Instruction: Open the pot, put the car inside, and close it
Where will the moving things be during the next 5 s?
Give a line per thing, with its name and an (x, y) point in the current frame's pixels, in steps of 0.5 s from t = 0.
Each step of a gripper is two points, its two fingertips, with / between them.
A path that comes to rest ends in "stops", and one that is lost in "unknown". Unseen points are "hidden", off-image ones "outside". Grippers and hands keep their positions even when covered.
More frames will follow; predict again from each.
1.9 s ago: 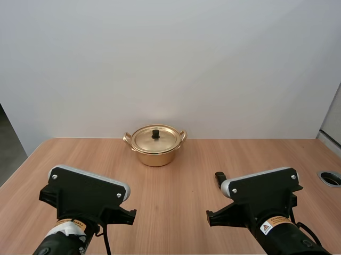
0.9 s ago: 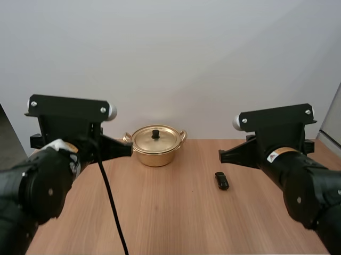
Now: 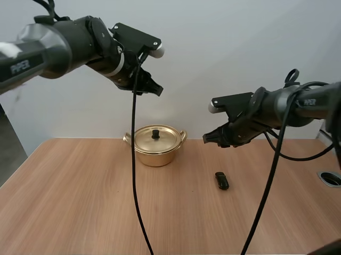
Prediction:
gold pot lid with black knob: (156, 139) (156, 139) (156, 139) (156, 139) (156, 138) (156, 123) (154, 78) (149, 29) hidden hidden (113, 0)
black toy car: (222, 181) (222, 181) (222, 181) (222, 181) (222, 181) (222, 181) (222, 181) (219, 155) (188, 127) (159, 147) (150, 152)
robot's left gripper: (138, 84)/(149, 89) (148, 117)/(163, 123) (153, 128)/(167, 133) (153, 133)/(166, 138) (156, 134)/(163, 136) (156, 120)/(163, 122) (155, 74)/(163, 77) (148, 21)/(158, 25) outside outside outside
robot's right gripper: (219, 143)/(231, 141) (202, 159)/(220, 156) (199, 161)/(217, 157) (200, 164)/(218, 160) (209, 170)/(227, 167) (210, 177)/(228, 175) (215, 180)/(225, 179) (215, 162)/(226, 160) (185, 119)/(194, 116) (154, 147)/(162, 143) (156, 137)/(165, 134)

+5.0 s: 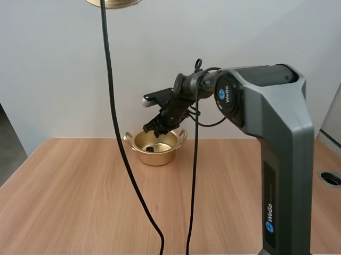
gold pot lid with black knob: (113, 0) (157, 44) (157, 95) (157, 128) (156, 132) (156, 137) stops
robot's left gripper: outside (153, 33)/(163, 35) (156, 103)/(164, 106) (156, 124)/(163, 127) (153, 125)/(165, 130) (149, 110)/(150, 110) (136, 69)/(136, 69) (103, 70)/(104, 70) (84, 92)/(84, 92) (98, 156)/(98, 156) (106, 180)/(106, 180)
robot's right gripper: (156, 137)/(165, 134) (217, 112)/(217, 112) (230, 102)/(230, 102) (231, 100)/(231, 100) (230, 103)/(230, 103) (226, 106)/(226, 106) (236, 81)/(236, 81) (256, 100)/(256, 100) (248, 158)/(248, 158) (247, 178)/(247, 178) (236, 190)/(236, 190)

